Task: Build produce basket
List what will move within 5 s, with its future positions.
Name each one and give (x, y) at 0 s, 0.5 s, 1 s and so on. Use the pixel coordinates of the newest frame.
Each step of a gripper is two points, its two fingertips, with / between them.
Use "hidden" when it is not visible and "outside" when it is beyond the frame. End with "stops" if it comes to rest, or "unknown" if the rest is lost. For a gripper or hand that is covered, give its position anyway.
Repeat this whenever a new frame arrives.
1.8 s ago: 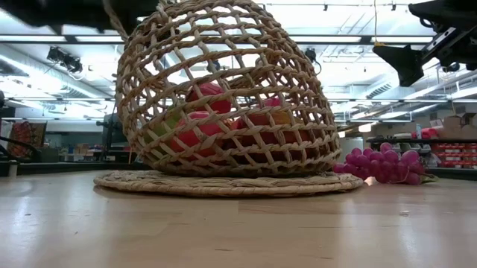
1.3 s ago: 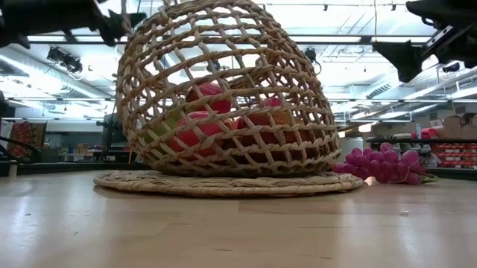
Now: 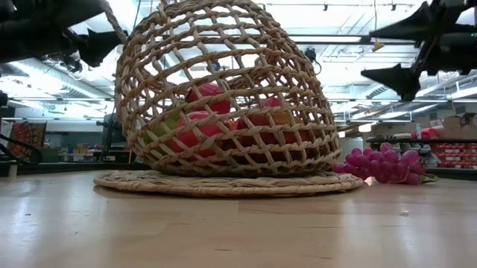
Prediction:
purple grape bunch: (384, 165) (384, 165) (384, 165) (384, 165) (384, 165) (384, 165) (383, 164) (382, 164) (380, 164) (375, 148) (363, 99)
robot's left gripper: (128, 35)/(108, 6) (124, 60)/(87, 35) (118, 39)/(81, 10) (117, 67)/(85, 37) (113, 89)/(75, 58) (116, 96)/(79, 70) (121, 81)/(89, 43) (124, 80)/(93, 44) (128, 89)/(102, 64) (126, 94)/(101, 69) (118, 99)/(103, 85)
robot's right gripper: (368, 35)/(360, 71) (353, 52)/(350, 77) (350, 72)/(348, 83) (346, 65)/(346, 80) (343, 69)/(343, 84) (347, 110)/(345, 112) (361, 142)/(363, 138) (369, 168)/(371, 162) (372, 169)/(372, 165) (368, 153)/(368, 151) (358, 100)/(357, 100)

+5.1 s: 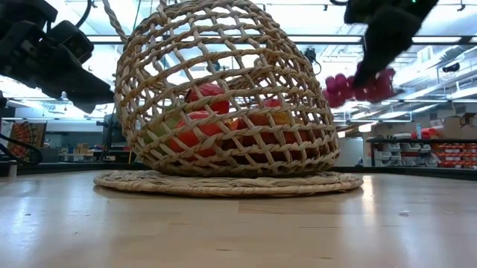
purple grape bunch: (360, 88) (333, 7) hidden hidden (253, 1) (210, 22) (209, 73) hidden hidden hidden hidden
robot's right gripper: (355, 89)/(354, 90) (331, 1)/(332, 11) outside outside outside (199, 22)/(202, 6) (202, 74)/(200, 60) (203, 67)/(204, 42) outside outside outside

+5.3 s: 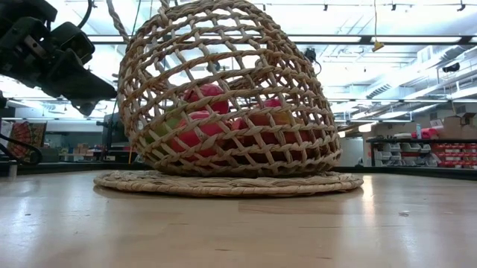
robot's right gripper: outside outside outside outside/(380, 14) (382, 31)/(367, 56) (384, 52)/(368, 79) stops

